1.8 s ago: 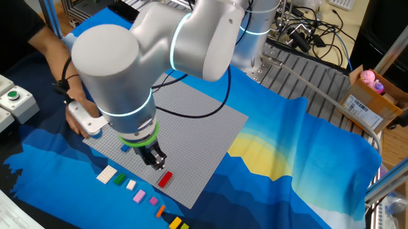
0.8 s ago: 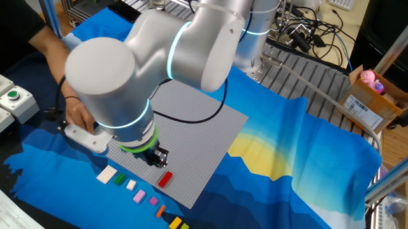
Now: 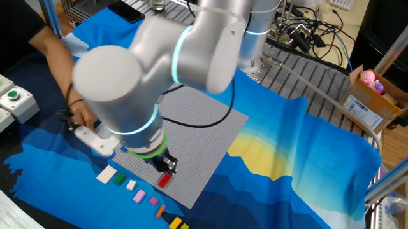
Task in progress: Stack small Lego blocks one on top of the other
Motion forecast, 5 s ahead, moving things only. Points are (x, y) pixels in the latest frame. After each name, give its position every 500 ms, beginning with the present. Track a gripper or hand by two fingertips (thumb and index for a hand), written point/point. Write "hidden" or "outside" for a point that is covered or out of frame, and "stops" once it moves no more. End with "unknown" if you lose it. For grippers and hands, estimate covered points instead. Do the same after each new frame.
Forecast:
red Lego brick: (165, 179) (165, 179) (165, 179) (165, 179) (165, 179) (165, 179) (165, 180) (165, 180) (172, 173) (177, 170) (177, 171)
gripper: (169, 173)/(158, 166) (173, 177)/(163, 169) (173, 180)/(163, 172) (173, 180)/(163, 172) (171, 177)/(166, 173) (172, 177)/(166, 173) (173, 176)/(167, 172) (172, 176)/(169, 173) (183, 168)/(179, 166) stops

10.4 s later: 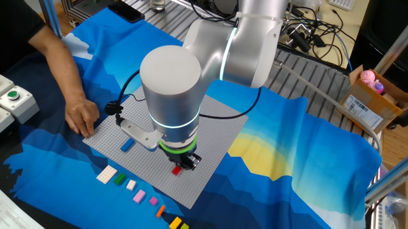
human hand: (95, 122)/(92, 134) (89, 124)/(92, 134) (77, 124)/(93, 130) (50, 96)/(74, 101) (10, 61)/(28, 55) (5, 71)/(12, 54) (17, 96)/(24, 85) (29, 120)/(36, 115) (50, 139)/(66, 141) (54, 139)/(74, 142) (39, 129)/(57, 134)

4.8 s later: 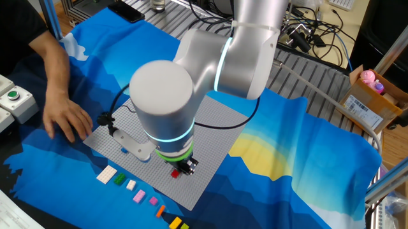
human hand: (52, 137)/(72, 141) (19, 116)/(33, 123) (24, 118)/(40, 124) (57, 140)/(81, 140) (53, 138)/(74, 139) (59, 140)/(79, 141) (60, 140)/(80, 141) (71, 144)/(89, 149) (88, 159)/(101, 163) (99, 162)/(110, 162) (131, 147)/(145, 149)
gripper: (185, 170)/(174, 162) (182, 166)/(178, 163) (180, 167)/(180, 167) (179, 169)/(179, 169) (181, 170)/(181, 170) (178, 171)/(178, 171) (161, 179)/(159, 177) (152, 180)/(146, 177) (143, 178)/(137, 175) (148, 178)/(136, 170) (155, 176)/(144, 168)

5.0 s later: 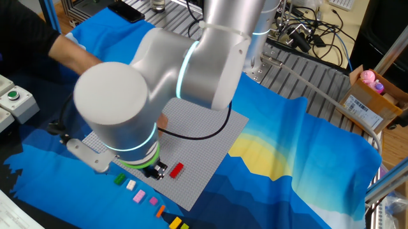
human hand: (131, 147)/(145, 149) (138, 156)/(154, 156) (140, 160)/(155, 160) (137, 154)/(151, 157) (103, 137)/(112, 139) (80, 134)/(98, 139) stops
gripper: (155, 176)/(144, 168) (157, 174)/(146, 167) (160, 173)/(148, 167) (160, 173)/(149, 166) (158, 169)/(146, 163) (157, 169)/(145, 163) (154, 168)/(142, 163) stops

